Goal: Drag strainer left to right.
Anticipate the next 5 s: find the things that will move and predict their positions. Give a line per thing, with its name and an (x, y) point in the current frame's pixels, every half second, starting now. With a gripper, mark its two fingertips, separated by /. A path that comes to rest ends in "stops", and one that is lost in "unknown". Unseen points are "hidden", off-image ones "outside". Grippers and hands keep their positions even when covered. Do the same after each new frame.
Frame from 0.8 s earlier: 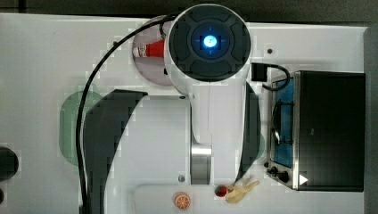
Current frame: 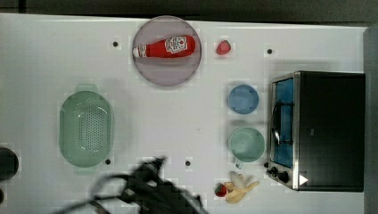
green oval strainer: (86, 129) (86, 129) (86, 129) (86, 129) (88, 129) (98, 127) (108, 126) (130, 127) (157, 128) (183, 129) (197, 132)
gripper: (196, 212)/(160, 172) (115, 153)/(85, 131) (92, 148)/(75, 123) (85, 130)/(78, 103) (103, 147)/(101, 123) (112, 143)/(110, 120) (125, 135)/(125, 111) (155, 140)/(157, 117) (180, 139)/(183, 116) (199, 136)/(202, 113) (213, 141)/(215, 117)

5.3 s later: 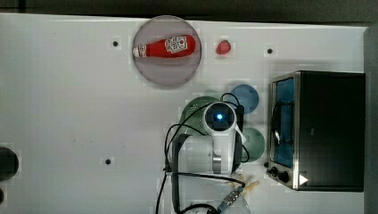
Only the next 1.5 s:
gripper: (219, 142)/(221, 118) (221, 137)/(215, 112) (221, 140)/(206, 108) (231, 149)/(204, 115)

